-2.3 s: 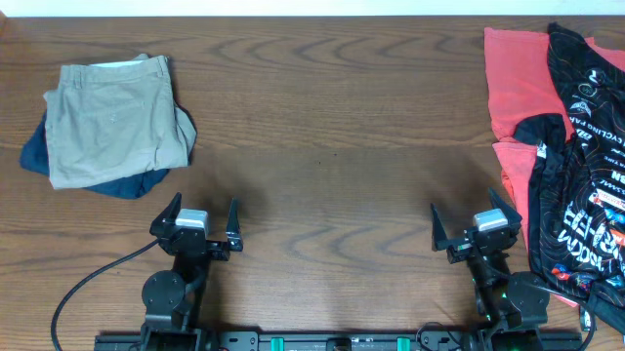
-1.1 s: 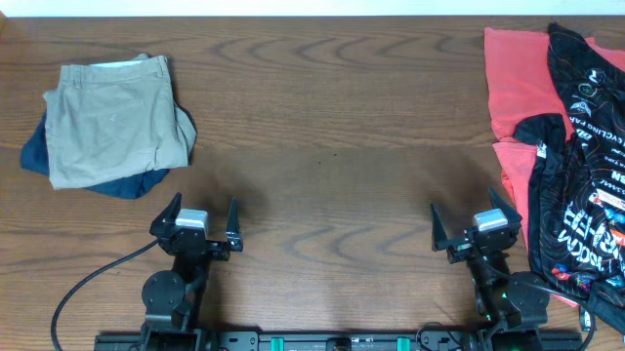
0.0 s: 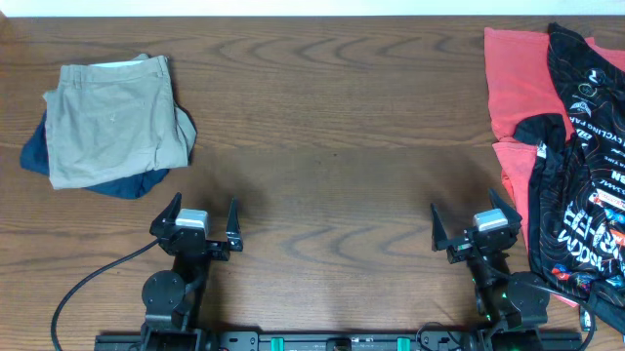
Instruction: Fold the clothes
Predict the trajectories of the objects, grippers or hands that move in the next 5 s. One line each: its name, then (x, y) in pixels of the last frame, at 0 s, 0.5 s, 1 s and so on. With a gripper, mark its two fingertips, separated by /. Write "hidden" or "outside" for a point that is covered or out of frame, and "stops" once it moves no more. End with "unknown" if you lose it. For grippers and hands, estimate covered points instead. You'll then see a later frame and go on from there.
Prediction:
robot's left gripper: (180, 196)/(234, 203) (180, 196)/(234, 203) (180, 196)/(234, 203) (186, 206)/(236, 212) (195, 223)/(244, 229) (206, 214)/(255, 220) (210, 214)/(257, 219) stops
robot's right gripper: (433, 206)/(486, 190) (433, 206)/(486, 190) (433, 206)/(486, 190) (432, 206)/(484, 192) (431, 220)/(478, 212) (447, 200)/(498, 203) (520, 211)/(554, 233) (536, 221)/(561, 241) (527, 220)/(551, 240) (534, 226)/(545, 234) (531, 226)/(531, 226)

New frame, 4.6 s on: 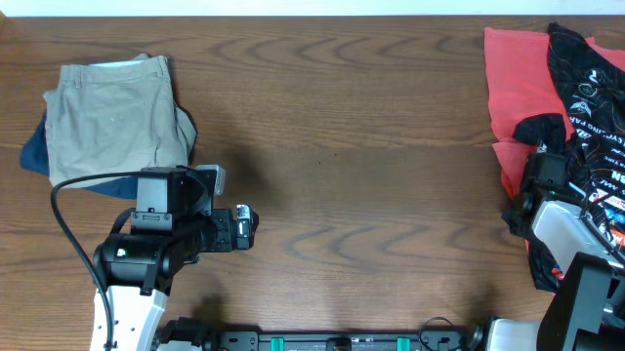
black printed cycling jersey: (589, 180) (587, 176) (551, 181) (510, 187) (493, 189) (493, 189) (493, 189) (471, 185) (416, 171) (372, 159) (372, 159)
robot's left gripper: (212, 215)/(258, 218) (212, 215)/(258, 218) (212, 215)/(258, 218) (212, 212)/(258, 216) (219, 199)/(263, 199) (274, 190)/(312, 194) (320, 192)/(352, 202) (329, 189)/(329, 189) (185, 96)/(224, 85) (267, 201)/(305, 190) (316, 243)/(356, 230)
robot's right gripper: (537, 228)/(542, 232) (529, 211)/(529, 211) (463, 167)/(463, 167) (340, 194)/(361, 177) (420, 189)/(469, 194) (446, 202)/(496, 215) (447, 207)/(496, 220) stops

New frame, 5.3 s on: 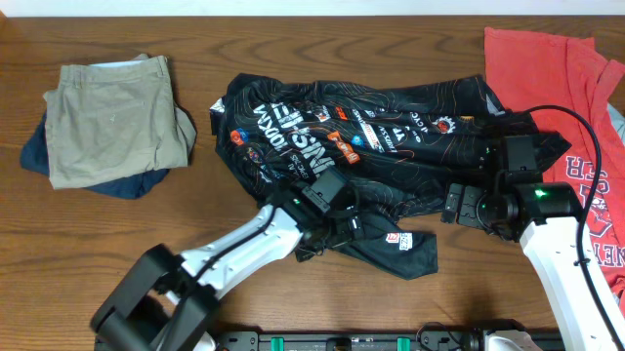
black printed cycling jersey: (372, 159) (372, 159) (356, 162) (345, 165) (344, 167) (344, 168) (345, 168) (345, 173) (346, 175) stops
robot's left gripper: (326, 247)/(367, 235) (347, 237)/(362, 231) (285, 243)/(286, 243) (236, 232)/(237, 231) (235, 243)/(237, 242) (235, 246)/(237, 245) (235, 246)/(237, 245) (234, 248)/(236, 247) (228, 266)/(235, 262) (245, 252)/(270, 239) (249, 254)/(277, 242)
robot's right gripper: (450, 208)/(500, 220) (450, 209)/(500, 221) (450, 209)/(500, 221) (449, 209)/(499, 222) (447, 205)/(494, 223) (463, 204)/(503, 229) (472, 213)/(499, 232) (485, 225)/(485, 225) (506, 236)/(506, 236) stops

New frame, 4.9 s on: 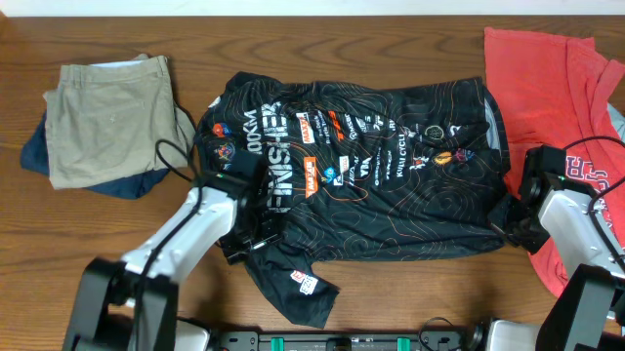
black printed cycling jersey: (348, 179) (347, 180) (346, 180) (346, 179) (346, 179) (346, 179) (350, 157) (343, 140) (340, 125) (339, 70) (358, 57)
robot's left gripper: (250, 253)/(279, 241) (259, 251)/(261, 250) (250, 259)/(251, 259) (242, 238)/(247, 236) (237, 246)/(257, 237) (250, 251)/(251, 251) (223, 171)/(224, 171) (146, 122)/(148, 121) (154, 64)/(156, 64) outside outside
robot's right gripper: (507, 236)/(507, 236) (507, 236)/(507, 236) (507, 236)/(507, 236) (507, 236)/(507, 236) (507, 236)/(507, 236) (504, 238)/(504, 238) (528, 189)/(528, 189) (590, 132)/(590, 132) (576, 94)/(576, 94) outside outside

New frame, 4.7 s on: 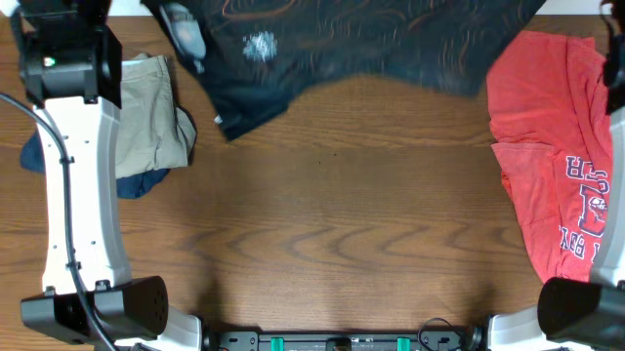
black printed cycling jersey: (337, 41) (372, 68) (388, 82) (399, 93) (403, 97) (403, 97) (403, 98) (384, 105) (366, 121) (351, 152) (347, 150)
robot's left gripper: outside (165, 21)/(166, 21) (227, 118)/(238, 115) (270, 108)/(302, 103) (290, 105)/(320, 102) (315, 110)/(344, 109) (360, 131)/(362, 132) (291, 151)/(291, 151) (224, 177)/(225, 176) (208, 204)/(209, 204) (201, 177)/(202, 177)
robot's right gripper: outside (570, 46)/(570, 46) (542, 127)/(542, 127) (542, 132)/(542, 132) (542, 133)/(542, 133) (542, 133)/(542, 133) (542, 133)/(542, 133) (542, 135)/(542, 135) (522, 182)/(522, 182) (517, 214)/(517, 214) (532, 190)/(532, 190)

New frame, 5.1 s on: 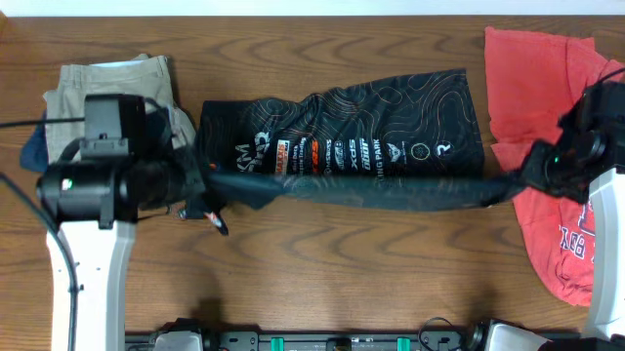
black printed cycling jersey: (347, 148) (343, 151) (342, 152) (342, 152) (342, 152) (342, 152) (342, 153) (349, 159) (355, 165) stops
robot's left gripper: (202, 168)/(203, 168) (216, 143)/(217, 143) (202, 164)/(228, 155) (207, 188)/(232, 179) (211, 214)/(235, 205) (223, 181)/(251, 170) (224, 180)/(256, 168) (245, 183)/(269, 176) (252, 176)/(253, 176) (222, 171)/(252, 156) (208, 95)/(248, 86)
robot's right gripper: (533, 175)/(533, 175) (499, 138)/(499, 138) (470, 135)/(490, 140) (469, 186)/(474, 187) (507, 229)/(507, 229) (468, 192)/(484, 199) (472, 186)/(481, 190) (494, 225)/(494, 225) (499, 229)/(499, 229) (489, 225)/(505, 231) (490, 185)/(509, 193)

